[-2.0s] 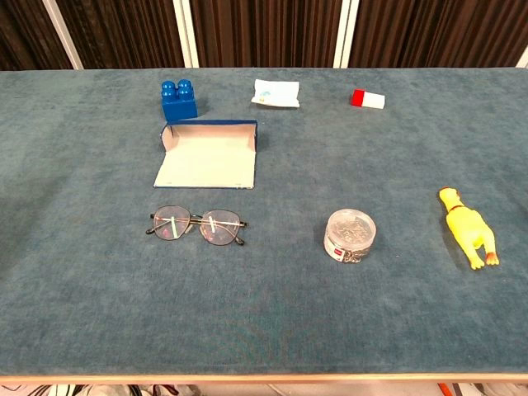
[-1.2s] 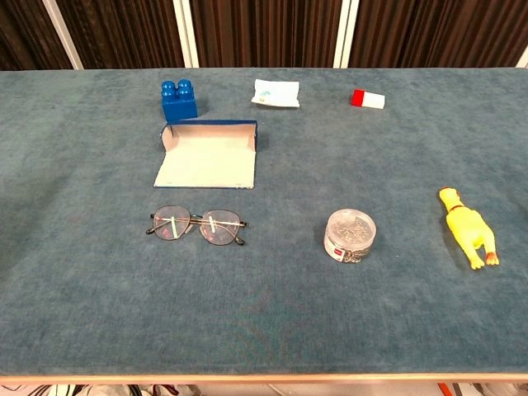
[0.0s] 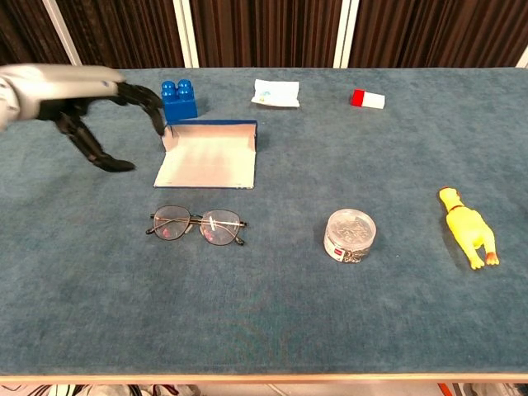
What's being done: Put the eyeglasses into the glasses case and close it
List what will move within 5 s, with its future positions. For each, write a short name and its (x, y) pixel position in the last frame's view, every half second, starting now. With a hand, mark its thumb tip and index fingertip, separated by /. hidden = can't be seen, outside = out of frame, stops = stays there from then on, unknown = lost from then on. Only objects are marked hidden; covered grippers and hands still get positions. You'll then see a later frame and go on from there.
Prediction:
wire-frame eyeglasses: (196, 225) (196, 225) (196, 225) (196, 225) (196, 208) (199, 174) (199, 147) (202, 139) (208, 146) (215, 143) (211, 137)
left robot hand: (134, 167)/(162, 134) (177, 201)/(196, 179) (191, 216)/(202, 202) (196, 221)/(201, 213) (197, 204)/(199, 199) (196, 171)/(198, 166) (196, 145)/(199, 139) (201, 137)/(203, 132) (208, 144)/(211, 139) (213, 143)/(216, 137) (207, 139)/(210, 133)

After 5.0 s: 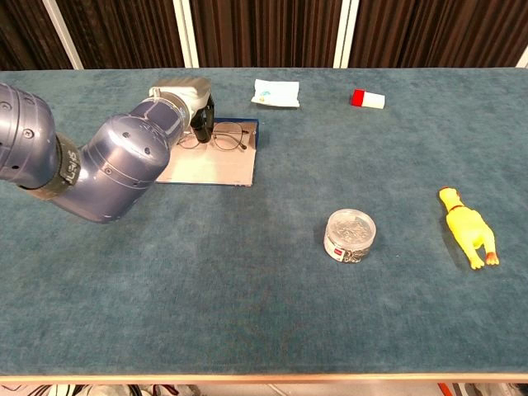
wire-frame eyeglasses: (210, 136) (208, 144) (208, 144) (208, 144) (208, 144) (208, 144) (210, 142) (212, 139) (214, 135) (218, 134) (221, 134)
left robot hand: (207, 139)/(210, 133) (206, 138)/(210, 125) (192, 127)/(205, 87) (184, 164)/(201, 120) (187, 180)/(205, 136) (194, 182)/(210, 140) (197, 180)/(213, 139) (200, 175)/(214, 138) (204, 169)/(216, 134) (207, 167)/(220, 132) (203, 174)/(220, 127)

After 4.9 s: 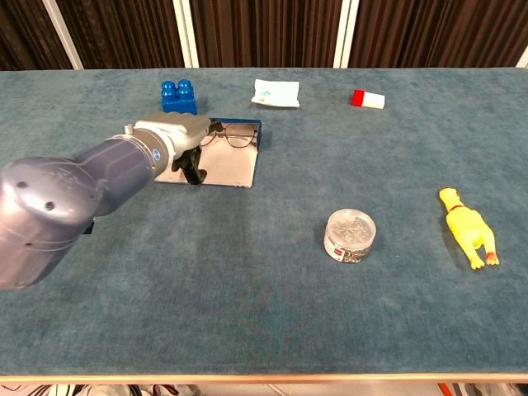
wire-frame eyeglasses: (221, 134) (221, 134) (221, 134) (221, 134) (221, 134) (223, 132) (223, 132) (226, 127) stops
blue glasses case: (210, 152) (210, 152) (210, 152) (210, 152) (210, 152) (210, 148) (210, 148) (216, 136) (219, 130) stops
left robot hand: (205, 173)/(221, 130) (192, 177)/(214, 119) (181, 196)/(212, 132) (187, 198)/(218, 140) (195, 191)/(220, 144) (200, 180)/(220, 140) (200, 182)/(219, 144) (199, 165)/(218, 133) (200, 134)/(212, 116) (200, 141)/(207, 130) (197, 145)/(202, 136)

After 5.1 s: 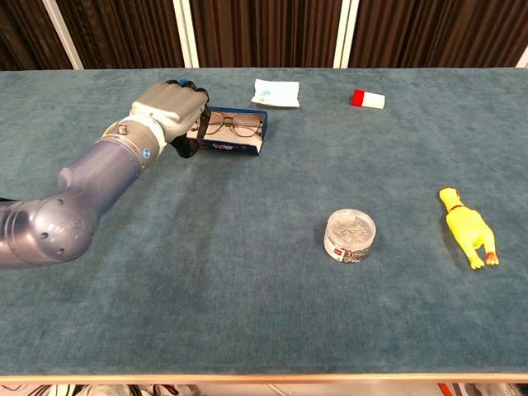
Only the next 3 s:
wire-frame eyeglasses: (228, 125) (208, 144) hidden hidden hidden hidden hidden
blue glasses case: (219, 130) (200, 143) (194, 148) (200, 145) stops
left robot hand: (196, 146)/(200, 138) (163, 148)/(170, 135) (167, 137)/(173, 123) (177, 132)/(182, 116) (186, 134)/(195, 119) (196, 134)/(211, 78) (163, 125)/(182, 58)

